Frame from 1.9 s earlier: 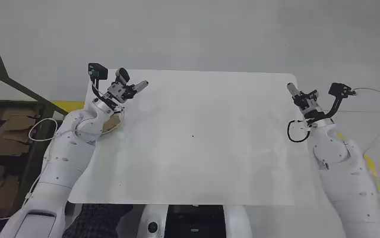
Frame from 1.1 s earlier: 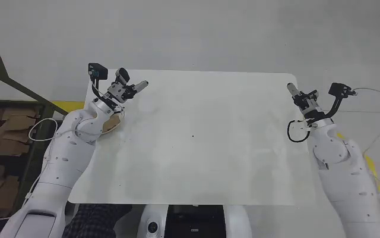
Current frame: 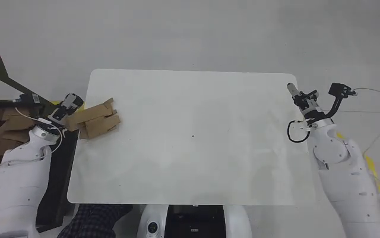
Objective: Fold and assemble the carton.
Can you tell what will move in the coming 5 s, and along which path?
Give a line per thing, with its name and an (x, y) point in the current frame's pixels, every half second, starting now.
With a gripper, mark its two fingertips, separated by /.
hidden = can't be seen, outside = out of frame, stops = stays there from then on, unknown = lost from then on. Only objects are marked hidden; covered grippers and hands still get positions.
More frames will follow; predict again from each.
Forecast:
brown cardboard carton: (94, 120) (94, 120) (94, 120) (94, 120) (93, 118) (89, 114) (90, 107) (110, 87) (137, 73) (176, 83) (200, 104)
robot's left gripper: (78, 96)/(73, 94) (55, 104)/(47, 99) (55, 119)/(50, 106) (69, 125)/(68, 111) (74, 122)/(74, 112) (70, 113)/(70, 113) (61, 100)/(61, 100) (71, 68)/(70, 68) (117, 54)/(117, 54) (161, 57)/(161, 57) (194, 81)/(194, 81)

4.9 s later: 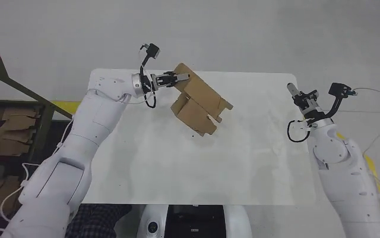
brown cardboard carton: (199, 103) (202, 107) (204, 111) (205, 112) (205, 112) (205, 112) (204, 113) (203, 113) (203, 111) (212, 104) (221, 96)
robot's left gripper: (190, 76)/(190, 76) (199, 86)/(199, 86) (198, 86)/(199, 86) (198, 86)/(199, 86) (198, 86)/(199, 86) (198, 86)/(199, 86) (198, 86)/(199, 86) (198, 86)/(199, 86) (198, 86)/(199, 86) (192, 86)/(196, 87) (192, 86)/(196, 87)
robot's right gripper: (288, 84)/(307, 90) (288, 84)/(307, 90) (288, 84)/(307, 90) (288, 85)/(307, 91) (262, 100)/(273, 99) (239, 116)/(241, 110) (227, 117)/(223, 112) (212, 114)/(212, 112) (211, 116)/(211, 116) (222, 113)/(222, 113) (233, 101)/(233, 101)

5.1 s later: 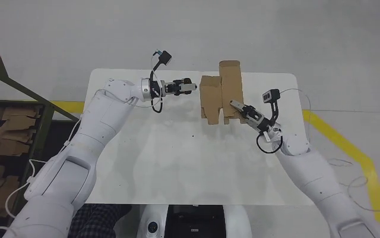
brown cardboard carton: (223, 94) (220, 94) (218, 94) (216, 95) (218, 95) (219, 99) (221, 105) (224, 105) (226, 105) (228, 107) (228, 109)
robot's left gripper: (192, 86)/(196, 87) (194, 95)/(200, 95) (202, 103)/(205, 104) (208, 104)/(209, 104) (208, 104)/(208, 104) (210, 109)/(210, 109) (210, 115)/(210, 115) (211, 119)/(211, 119) (209, 115)/(210, 113) (200, 109)/(196, 99) (201, 109)/(200, 101)
robot's right gripper: (231, 101)/(231, 101) (227, 101)/(227, 101) (223, 101)/(223, 101) (223, 102)/(223, 102) (222, 102)/(222, 103) (236, 96)/(231, 102) (238, 102)/(233, 107) (232, 104)/(231, 106) (233, 106)/(233, 106) (240, 102)/(240, 102) (237, 112)/(237, 112)

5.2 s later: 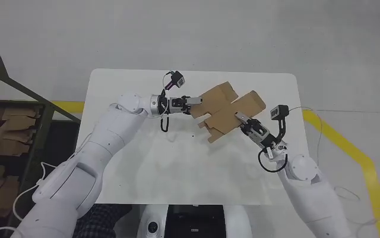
robot's left gripper: (203, 109)/(201, 100) (208, 110)/(208, 105) (207, 108)/(207, 108) (205, 109)/(205, 109) (206, 113)/(206, 113) (206, 113)/(206, 113) (203, 111)/(201, 105) (199, 108)/(194, 97) (200, 106)/(196, 95) (202, 108)/(197, 98) (204, 109)/(200, 100)
robot's right gripper: (235, 113)/(235, 113) (235, 111)/(234, 111) (233, 112)/(233, 112) (253, 108)/(243, 116) (250, 112)/(241, 117) (241, 115)/(239, 116) (244, 115)/(244, 115) (245, 120)/(245, 120) (246, 119)/(246, 119) (244, 120)/(244, 120) (243, 121)/(243, 121)

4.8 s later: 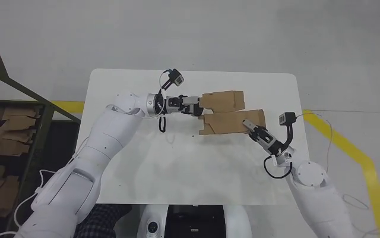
brown cardboard carton: (230, 114) (227, 115) (226, 115) (227, 114) (227, 114) (223, 115) (216, 116) (215, 120) (216, 122) stops
robot's left gripper: (203, 109)/(198, 100) (205, 108)/(202, 99) (205, 105)/(205, 99) (207, 103)/(209, 101) (208, 102)/(209, 102) (209, 104)/(209, 104) (210, 107)/(210, 107) (210, 111)/(210, 111) (211, 114)/(211, 114) stops
robot's right gripper: (243, 120)/(243, 120) (240, 122)/(240, 122) (240, 121)/(239, 121) (240, 121)/(240, 121) (240, 121)/(240, 121) (246, 119)/(245, 121) (266, 113)/(263, 116) (244, 127)/(240, 122) (232, 120)/(230, 118) (225, 121)/(224, 120) (224, 117)/(222, 117)

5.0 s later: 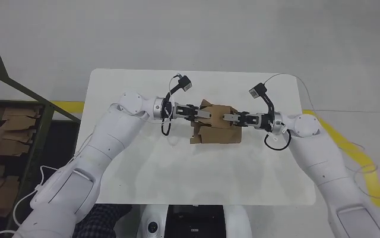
brown cardboard carton: (216, 124) (220, 123) (227, 124) (225, 124) (221, 125) (220, 125) (221, 124) (219, 127) (221, 126) (226, 120) (229, 113)
robot's left gripper: (212, 116)/(212, 116) (212, 116)/(212, 116) (208, 116)/(208, 112) (209, 111)/(207, 108) (215, 112)/(214, 109) (217, 113)/(217, 110) (205, 101)/(202, 96) (205, 103)/(202, 97) (209, 106)/(207, 99) (207, 101)/(205, 93) (202, 104)/(201, 98)
robot's right gripper: (224, 117)/(222, 117) (222, 118)/(222, 118) (227, 118)/(226, 118) (223, 118)/(223, 118) (219, 117)/(219, 117) (217, 118)/(217, 118) (221, 117)/(221, 117) (216, 124)/(216, 124) (214, 124)/(214, 124) (226, 111)/(226, 111) (231, 104)/(231, 104)

